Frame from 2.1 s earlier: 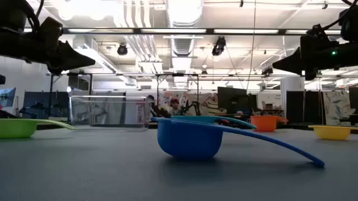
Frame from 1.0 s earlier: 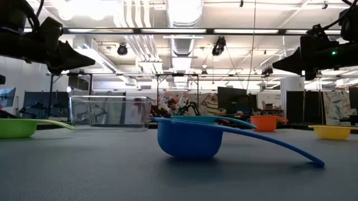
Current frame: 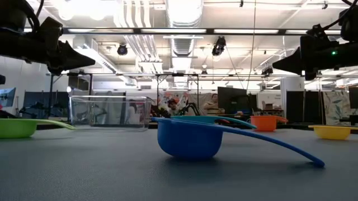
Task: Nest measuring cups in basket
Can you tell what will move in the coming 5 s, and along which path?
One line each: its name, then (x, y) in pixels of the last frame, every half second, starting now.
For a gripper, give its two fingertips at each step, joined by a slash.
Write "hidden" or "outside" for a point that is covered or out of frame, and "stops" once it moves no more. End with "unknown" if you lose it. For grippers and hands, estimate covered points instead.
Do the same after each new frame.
robot's right gripper: (273, 71)/(274, 71) (273, 71)/(274, 71) (273, 71)/(274, 71) (273, 71)/(274, 71) (273, 71)/(274, 71) (273, 71)/(274, 71) (272, 64)/(273, 65) (272, 50)/(273, 50) (255, 84)/(258, 84) (254, 95)/(258, 93) (261, 79)/(263, 77)

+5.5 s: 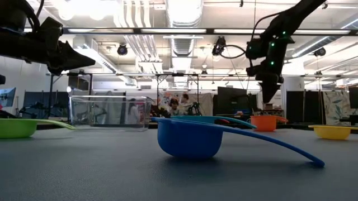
orange measuring cup: (266, 123) (266, 123) (266, 123) (267, 118) (271, 94) hidden hidden hidden hidden hidden hidden
robot's right gripper: (266, 99)/(268, 97) (265, 108)/(267, 107) (261, 113)/(263, 112) (265, 111)/(265, 111) (277, 84)/(277, 84) (290, 57)/(290, 57) (333, 53)/(333, 53) outside outside outside outside

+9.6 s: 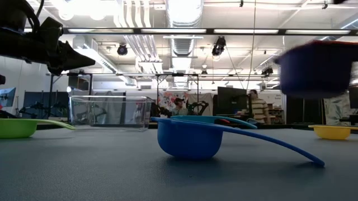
orange measuring cup: (321, 61) (268, 56) (261, 72) (262, 93) (260, 107) (255, 114) (257, 118) (257, 118) (256, 116) stops
purple measuring cup: (320, 69) (264, 61) (258, 76) (259, 96) (257, 110) (252, 118) (253, 122) (253, 121) (253, 120) (253, 118) (256, 119)
robot's right gripper: outside (294, 64)/(296, 66) (284, 76)/(288, 76) (280, 98)/(285, 98) (276, 105)/(281, 105) (269, 108)/(275, 109) (256, 90)/(262, 93) (232, 90)/(238, 90) (223, 111)/(228, 109) (220, 116)/(224, 114) (217, 120)/(221, 118)

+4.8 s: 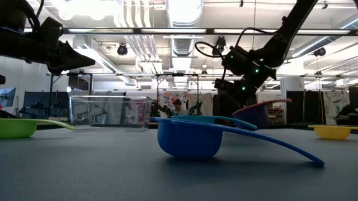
purple measuring cup: (253, 117) (260, 122) stops
red measuring cup: hidden (202, 117) (200, 113) (212, 89) (229, 78) (241, 81) (251, 79) (256, 79) (251, 81) (237, 92) (218, 106)
robot's right gripper: (218, 120)/(222, 118) (217, 113)/(219, 112) (219, 102)/(219, 102) (233, 76)/(233, 76) (248, 64)/(248, 64) (261, 65)/(261, 65) (274, 63)/(274, 63) (278, 61)/(278, 61) (278, 63)/(278, 63) (248, 71)/(248, 71) (225, 89)/(225, 89)

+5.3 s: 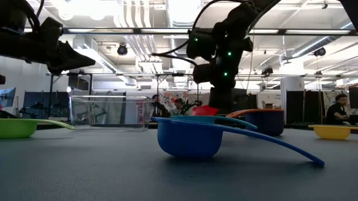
red measuring cup: (206, 114) hidden hidden hidden hidden hidden (211, 123) (220, 123) (227, 122) (229, 119) (234, 108)
robot's right gripper: (220, 100)/(220, 100) (217, 105)/(218, 102) (216, 90)/(217, 86) (220, 96)/(225, 97) (212, 112)/(217, 113) (214, 118)/(218, 119) (217, 109)/(217, 109) (226, 81)/(226, 81) (229, 100)/(232, 100) (233, 119)/(234, 118) (240, 93)/(240, 93)

